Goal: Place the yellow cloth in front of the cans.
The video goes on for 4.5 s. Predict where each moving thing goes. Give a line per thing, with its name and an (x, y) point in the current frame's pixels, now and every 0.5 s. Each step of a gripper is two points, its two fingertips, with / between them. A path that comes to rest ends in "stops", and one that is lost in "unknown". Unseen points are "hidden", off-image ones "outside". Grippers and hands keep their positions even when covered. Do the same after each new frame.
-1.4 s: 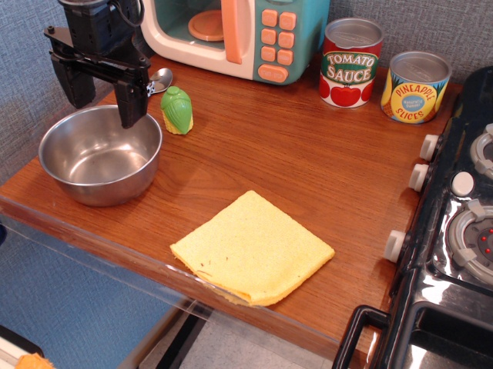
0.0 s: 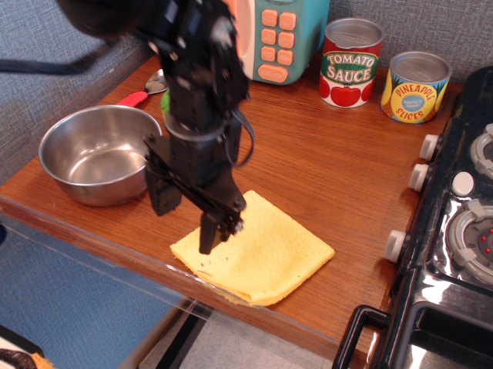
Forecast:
yellow cloth: (253, 251) (253, 251) (253, 251) (257, 247) (292, 190) (318, 145) (324, 139) (335, 139) stops
black robot gripper: (164, 213)/(207, 252) (185, 223)/(228, 259) (206, 233)/(248, 266) (221, 230)/(262, 262) (257, 178)/(300, 199) (283, 139)/(328, 152) (288, 133)/(335, 142) (306, 101)/(356, 106) (262, 101)/(313, 114) (212, 111)/(264, 132)

